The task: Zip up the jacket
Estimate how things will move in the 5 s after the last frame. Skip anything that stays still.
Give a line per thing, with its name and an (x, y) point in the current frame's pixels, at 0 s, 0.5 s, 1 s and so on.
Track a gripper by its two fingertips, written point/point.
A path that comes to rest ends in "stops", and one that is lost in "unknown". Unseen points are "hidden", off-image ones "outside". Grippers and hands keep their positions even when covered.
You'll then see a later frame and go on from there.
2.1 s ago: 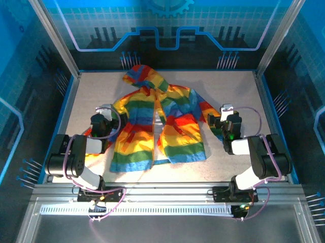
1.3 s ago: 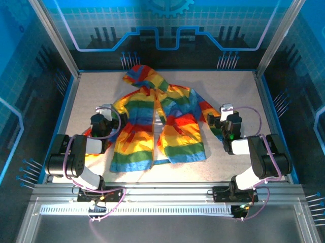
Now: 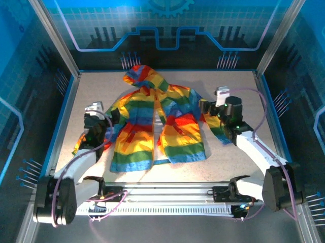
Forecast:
robot's left gripper: (95, 110)/(114, 108) (120, 130)/(127, 128) (137, 159)/(149, 159) (151, 159)/(151, 159) (147, 157)/(147, 157) (143, 150)/(143, 150) (149, 150)/(149, 150) (152, 145)/(152, 145) (142, 142)/(150, 140) (151, 145)/(156, 143) (154, 145)/(156, 144)
robot's right gripper: (203, 100)/(219, 97) (161, 141)/(171, 136) (164, 155)/(175, 147) (172, 151)/(173, 150) (170, 151)/(172, 150) (164, 152)/(170, 150) (156, 146)/(161, 146) (154, 144)/(158, 145) (160, 142)/(160, 142) (159, 138)/(159, 138) (156, 138)/(156, 138)

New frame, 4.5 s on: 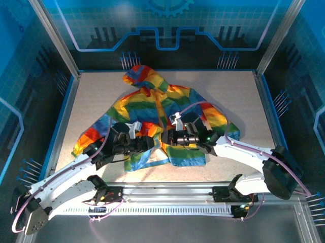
robot's left gripper: (150, 145)/(156, 143) (154, 145)/(156, 144) (154, 144)/(154, 144) (149, 146)/(149, 146) (146, 156)/(146, 156) (146, 157)/(146, 157) (148, 159)/(148, 159) (151, 158)/(151, 158) (148, 154)/(148, 154) (157, 151)/(158, 151) (163, 155)/(163, 155)
robot's right gripper: (159, 138)/(159, 138) (156, 138)/(156, 138) (155, 137)/(159, 138) (168, 153)/(175, 152) (169, 158)/(171, 156) (169, 156)/(175, 152) (172, 154)/(172, 154) (171, 154)/(174, 153) (176, 151)/(183, 149) (173, 161)/(181, 159) (176, 161)/(177, 161)

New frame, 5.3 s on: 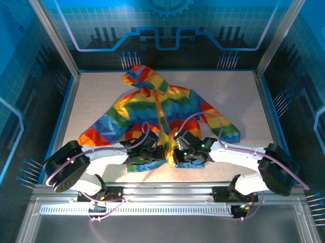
robot's left gripper: (164, 156)/(164, 155) (166, 156)/(166, 156) (166, 154)/(166, 154) (165, 153)/(165, 153) (165, 153)/(165, 153) (164, 153)/(164, 153) (161, 152)/(161, 152) (151, 144)/(151, 144) (149, 144)/(149, 144) (156, 144)/(156, 144) (158, 143)/(158, 143)
robot's right gripper: (175, 158)/(175, 158) (172, 151)/(173, 151) (165, 148)/(170, 148) (170, 149)/(176, 149) (170, 156)/(177, 155) (167, 157)/(174, 156) (167, 160)/(168, 160) (172, 148)/(172, 148) (168, 146)/(168, 146) stops

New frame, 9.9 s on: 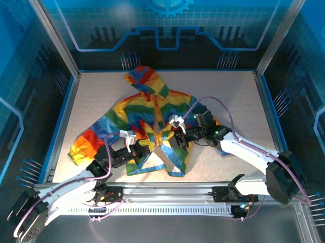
robot's left gripper: (154, 143)/(154, 143) (155, 142)/(155, 143) (157, 142)/(157, 142) (160, 143)/(160, 143) (159, 145)/(159, 145) (161, 146)/(161, 146) (161, 146)/(162, 146) (159, 145)/(161, 145) (148, 144)/(152, 142) (154, 151)/(159, 146) (159, 146)/(160, 143)
robot's right gripper: (164, 142)/(164, 142) (165, 141)/(165, 141) (166, 140)/(166, 139) (167, 138)/(168, 136) (175, 135)/(178, 128) (172, 156)/(176, 143) (167, 145)/(168, 144) (167, 140)/(167, 139) stops

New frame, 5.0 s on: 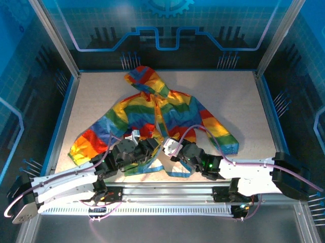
robot's left gripper: (159, 146)/(160, 143) (156, 144)/(157, 143) (157, 144)/(157, 144) (157, 149)/(157, 149) (158, 144)/(158, 144) (157, 147)/(157, 147) stops
robot's right gripper: (167, 140)/(167, 139) (166, 142)/(166, 141) (165, 142)/(165, 142) (162, 145)/(164, 140) (159, 152)/(164, 140) (161, 153)/(165, 143) (161, 150)/(161, 149) (161, 151)/(163, 146) (161, 155)/(162, 148) (158, 157)/(159, 149) (160, 151)/(160, 150)

